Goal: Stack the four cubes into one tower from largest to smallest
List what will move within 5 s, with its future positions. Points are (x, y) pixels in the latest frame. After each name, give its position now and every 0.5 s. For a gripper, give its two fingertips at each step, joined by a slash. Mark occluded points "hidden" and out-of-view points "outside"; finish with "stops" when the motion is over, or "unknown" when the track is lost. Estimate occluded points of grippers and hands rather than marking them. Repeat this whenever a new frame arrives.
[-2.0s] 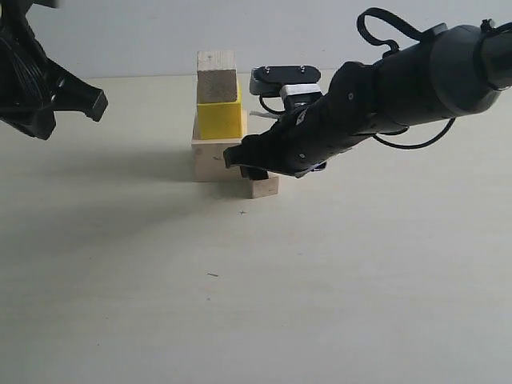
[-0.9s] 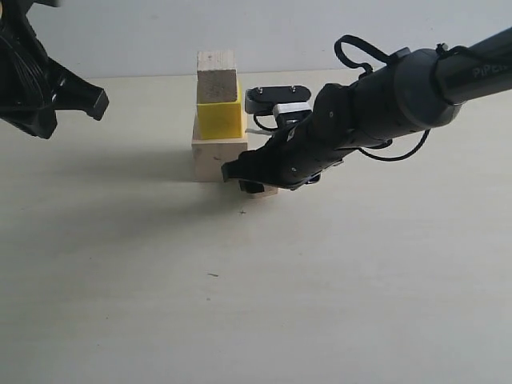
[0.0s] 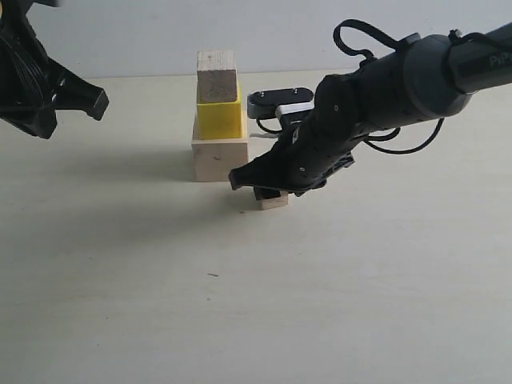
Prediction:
smallest wooden cube: (272, 194) (295, 131) (248, 65) (218, 31) (219, 31) (219, 30) (219, 37) (217, 42) stops
robot's right gripper: (258, 196)/(288, 189) (276, 126)/(314, 125) outside/(269, 6) (195, 22)/(236, 31) (196, 29)/(235, 35) (198, 24)/(237, 29) (198, 35)/(236, 39) stops

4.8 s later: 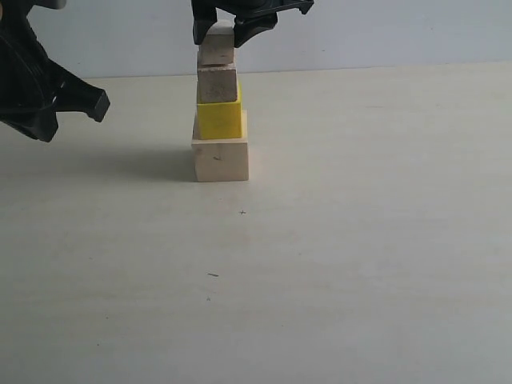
robot's right gripper: (196, 38)/(234, 42) (196, 38)/(234, 42) (192, 37)/(238, 42) (192, 44)/(238, 49) (196, 47)/(243, 52) (236, 35)/(251, 34) (223, 52)/(223, 52) (212, 73)/(212, 73) (209, 81)/(209, 81) (205, 75)/(205, 75) (203, 72)/(203, 72)

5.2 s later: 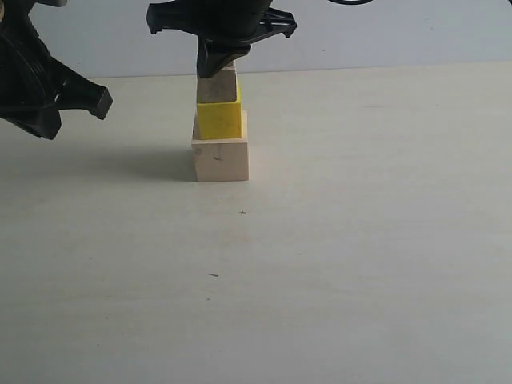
robot's left gripper: (45, 130)/(54, 133) (45, 130)/(54, 133) (47, 137)/(56, 139) (53, 142)/(63, 145) (77, 138)/(86, 139) outside outside outside outside outside outside
robot's right gripper: (203, 72)/(203, 72) (215, 22)/(215, 22) outside outside outside outside outside outside outside stops

